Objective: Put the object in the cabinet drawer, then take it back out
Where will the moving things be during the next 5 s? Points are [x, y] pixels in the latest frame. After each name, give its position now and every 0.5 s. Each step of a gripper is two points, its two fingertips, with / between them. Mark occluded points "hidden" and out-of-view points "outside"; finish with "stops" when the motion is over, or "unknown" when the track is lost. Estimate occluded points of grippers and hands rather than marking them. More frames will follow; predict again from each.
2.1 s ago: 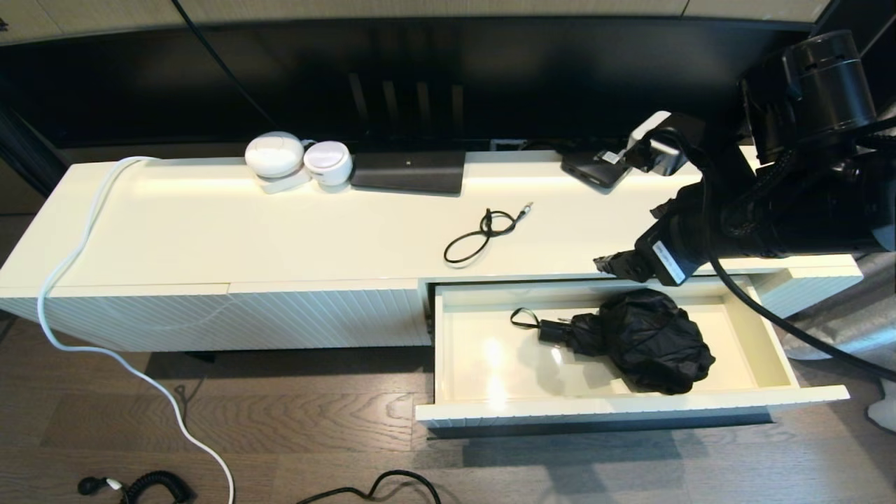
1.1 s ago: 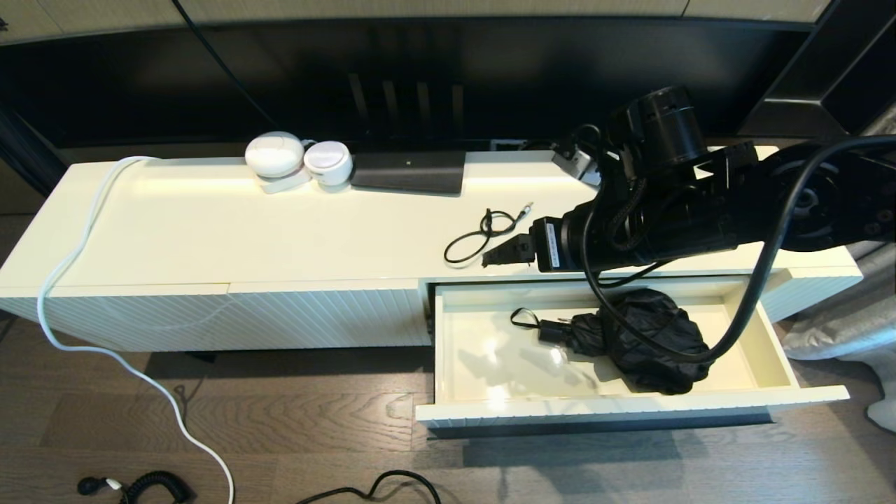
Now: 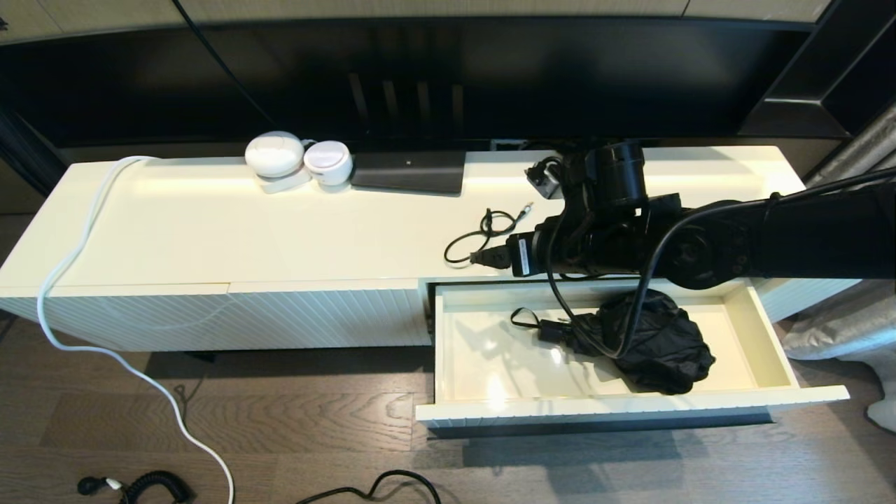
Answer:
robot's right gripper: [469, 259]/[521, 251] [466, 250]/[518, 241] [466, 244]/[519, 229] [467, 239]/[519, 223] [467, 234]/[519, 217] stops

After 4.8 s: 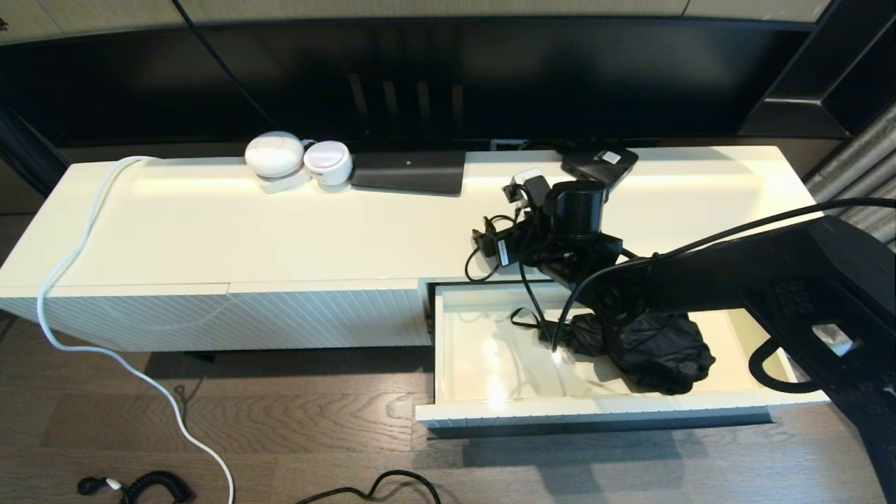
black coiled audio cable: [493, 239] [495, 238] [503, 232] [513, 219] [547, 209] [611, 261] [676, 313] [703, 347] [668, 342] [656, 332] [650, 326]
robot's right gripper: [471, 234]/[523, 216] [479, 231]/[508, 219] [491, 230]/[493, 229] [500, 210]/[503, 209] [535, 199]/[537, 198] [633, 251]/[636, 249] [692, 299]/[695, 298] [694, 332]/[697, 331] [663, 328]/[666, 327] [661, 315]/[664, 314] [654, 304]/[657, 303]

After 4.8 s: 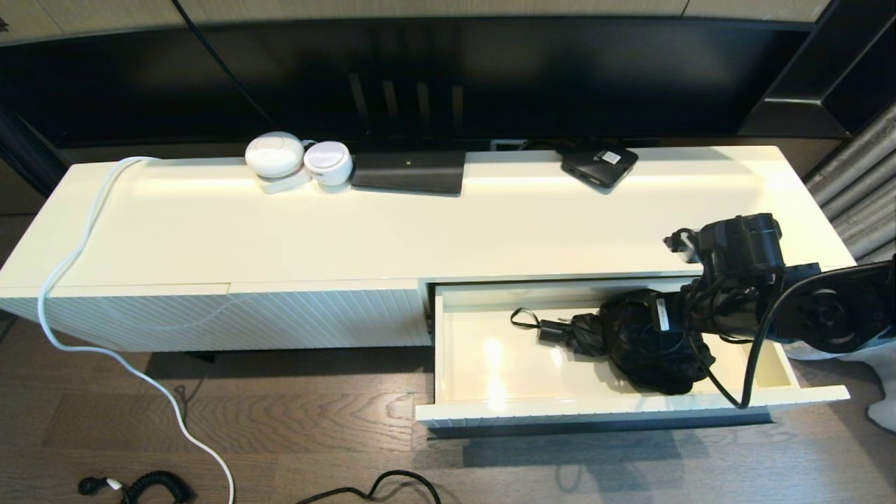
robot's right gripper: [657, 310]/[660, 309] [650, 302]/[652, 302] [651, 303]/[654, 303] [636, 299]/[671, 297] [642, 287]/[697, 284] [661, 345]/[726, 332] [691, 384]/[727, 370] [731, 439]/[732, 438] [722, 497]/[723, 495] outside outside

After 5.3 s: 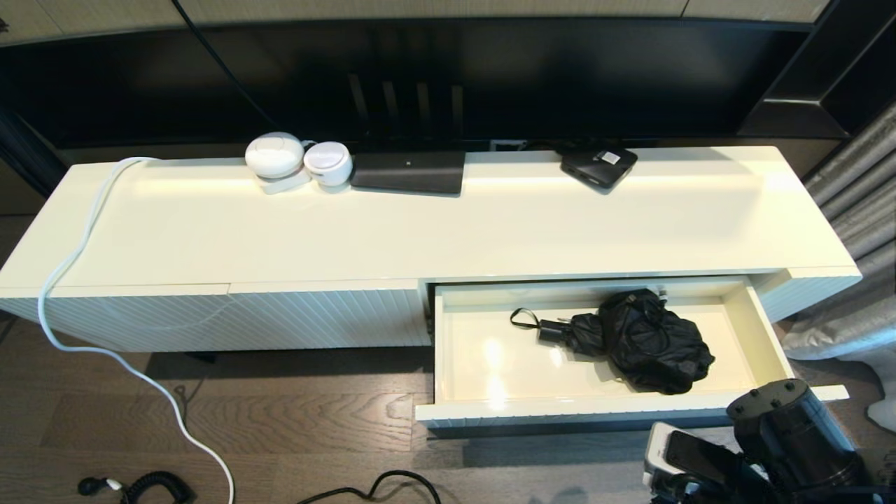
black coiled audio cable: [643, 323] [643, 323] [643, 323] [642, 319] [638, 305] [635, 296] [631, 283] [630, 277] [628, 270] [626, 263] hidden
cream cabinet drawer with black handle: [613, 356] [613, 356] [613, 355] [612, 351] [609, 338] [606, 328] [603, 316] [602, 309] [600, 303] [598, 295] [597, 289]
robot's right gripper: outside [626, 449]/[627, 447] [615, 430]/[616, 428] [606, 414]/[607, 412] [604, 397]/[605, 396] [601, 384]/[602, 383] [593, 364]/[594, 363] [590, 355]/[591, 353] [585, 344]/[586, 343] [582, 335]/[583, 334] [575, 325]/[576, 324]

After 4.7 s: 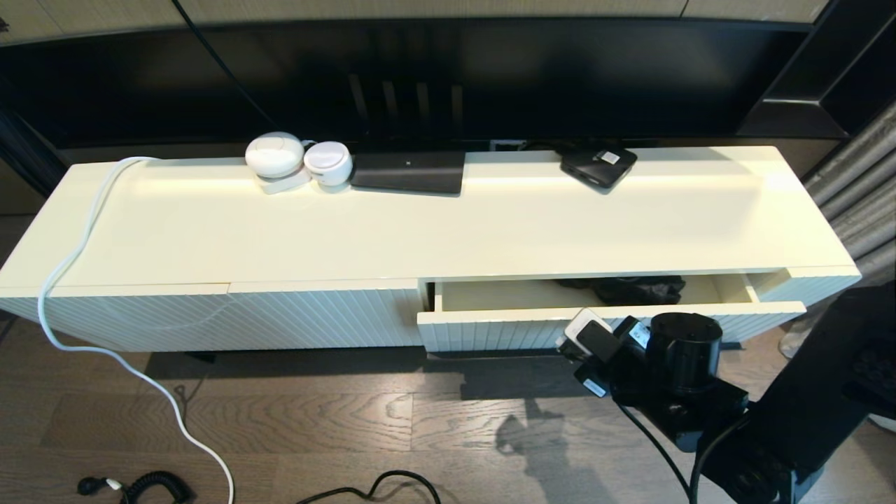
cream cabinet drawer with black handle: [598, 293] [596, 286] [595, 280] [593, 274] stops
robot's right gripper: [578, 330]/[579, 329] [572, 320]/[573, 319] [566, 315]/[567, 314] [562, 308]/[563, 308] [563, 306]/[564, 305] [579, 308]/[580, 307] [653, 337]/[655, 336] [852, 478]/[853, 476] outside [867, 481]/[868, 479] [724, 397]/[725, 395]

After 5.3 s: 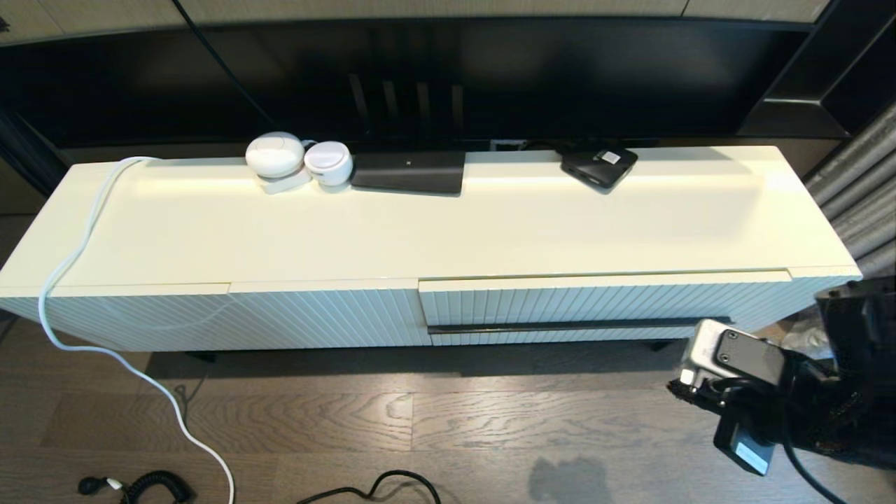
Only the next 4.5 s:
robot's right gripper: [674, 391]/[675, 389] [624, 408]/[625, 406] [616, 416]/[622, 384] [618, 424]/[622, 366] [619, 429]/[614, 362] [611, 439]/[605, 370] [600, 434]/[594, 367] [592, 423]/[586, 359] [588, 413]/[584, 351] [586, 404]/[583, 343]

